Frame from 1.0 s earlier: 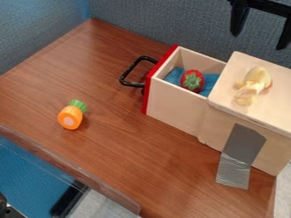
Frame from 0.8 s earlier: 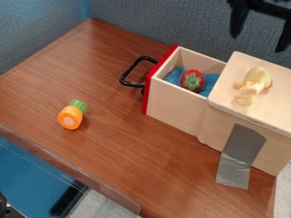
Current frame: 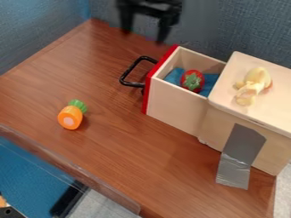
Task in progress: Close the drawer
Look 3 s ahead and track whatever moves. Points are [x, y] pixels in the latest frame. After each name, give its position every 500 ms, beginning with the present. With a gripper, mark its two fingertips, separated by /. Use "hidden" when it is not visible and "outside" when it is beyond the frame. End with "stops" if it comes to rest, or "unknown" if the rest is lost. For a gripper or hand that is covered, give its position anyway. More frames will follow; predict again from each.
wooden drawer with red front: [182, 90] [182, 90] [182, 90] [196, 95] [220, 103] [239, 110] [243, 112]
blue cloth: [191, 84] [191, 84] [191, 84] [205, 89] [229, 96] hidden hidden
black robot gripper: [126, 33]/[160, 44] [109, 58]/[136, 68] [118, 76]/[139, 83] [138, 81]/[148, 83] [161, 84]/[167, 85] [178, 92]/[184, 93] [178, 75]/[196, 80]

